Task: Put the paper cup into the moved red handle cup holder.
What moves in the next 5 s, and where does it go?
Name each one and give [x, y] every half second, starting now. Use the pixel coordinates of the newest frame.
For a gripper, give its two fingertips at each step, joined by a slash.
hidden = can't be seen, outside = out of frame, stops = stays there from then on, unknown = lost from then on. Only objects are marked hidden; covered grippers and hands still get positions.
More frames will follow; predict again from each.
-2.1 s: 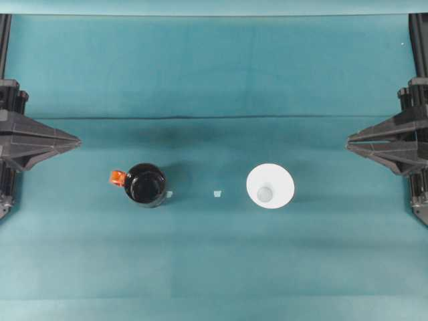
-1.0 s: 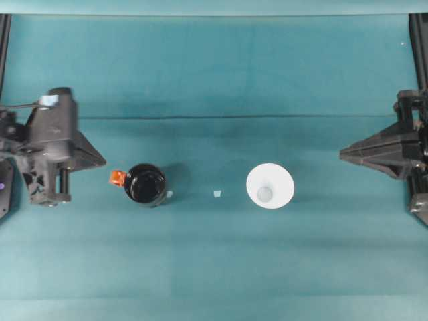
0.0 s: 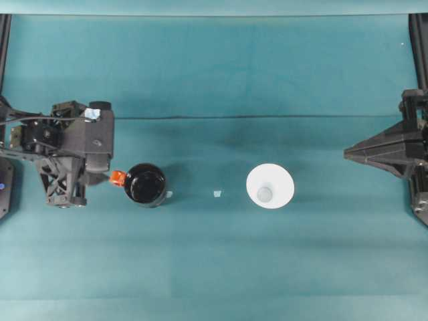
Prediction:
black cup holder with red handle: [142, 185] [142, 185] [142, 185] [143, 186] [144, 188] [144, 191] [150, 189] [173, 180] [206, 180] [213, 181] [218, 183]
left gripper: [110, 167]/[109, 178] [118, 162]/[116, 190] [125, 163]/[122, 196] [123, 169]/[121, 196] [123, 175]/[121, 194] [122, 182]/[120, 192] [127, 181]/[125, 189] [147, 172]/[145, 180] [181, 171]/[179, 180] [190, 172]/[188, 181] [196, 173]/[195, 183]

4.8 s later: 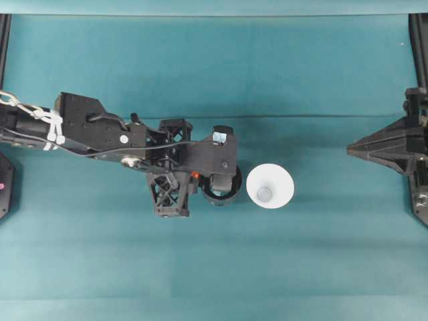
left gripper: [196, 173]/[195, 183] [196, 173]/[195, 183] [196, 173]/[195, 183] [196, 172]/[195, 184] [195, 166]/[192, 192] [183, 161]/[179, 194] [160, 155]/[156, 191] [146, 151]/[140, 189] stops
right gripper: [346, 147]/[346, 152] [348, 146]/[348, 151] [349, 145]/[349, 150] [350, 145]/[350, 150] [350, 145]/[350, 150] [349, 144]/[349, 149] [346, 142]/[347, 146] [338, 139]/[339, 144] [319, 133]/[309, 168] [296, 140]/[287, 170] [288, 152]/[281, 173]

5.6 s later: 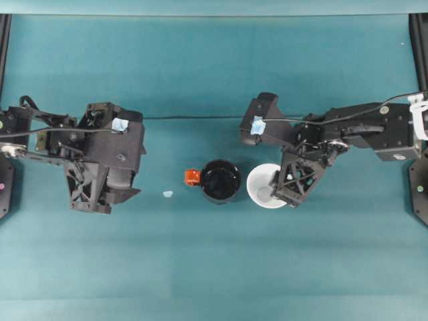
white paper cup: [270, 186] [268, 178] [266, 171] [251, 166] [229, 169] [223, 177] [223, 179] [220, 179] stops
left gripper: [146, 152]/[141, 191] [146, 152]/[141, 191] [146, 151]/[141, 190] [146, 151]/[140, 190] [145, 151]/[139, 190] [143, 152]/[138, 191] [145, 152]/[141, 191] [146, 152]/[141, 191] [144, 152]/[139, 191] [142, 152]/[137, 191] [137, 152]/[133, 190]
right gripper: [277, 168]/[274, 178] [275, 160]/[271, 170] [272, 153]/[269, 162] [257, 148]/[254, 157] [233, 151]/[230, 160] [227, 159]/[224, 168] [226, 161]/[223, 170] [226, 154]/[218, 174] [228, 149]/[217, 175] [231, 144]/[218, 176] [246, 140]/[234, 176]

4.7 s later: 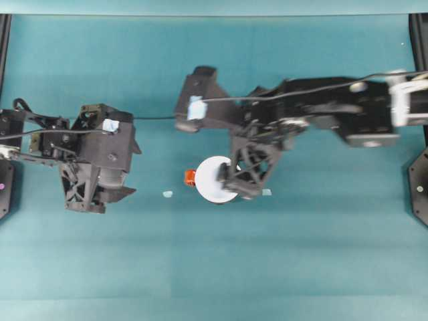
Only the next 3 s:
left gripper: [141, 152]/[136, 191] [135, 151]/[131, 190] [132, 151]/[128, 189] stops
right gripper: [231, 142]/[218, 176] [253, 138]/[243, 176] [272, 133]/[265, 174] [285, 130]/[279, 171] [290, 130]/[284, 171] stops

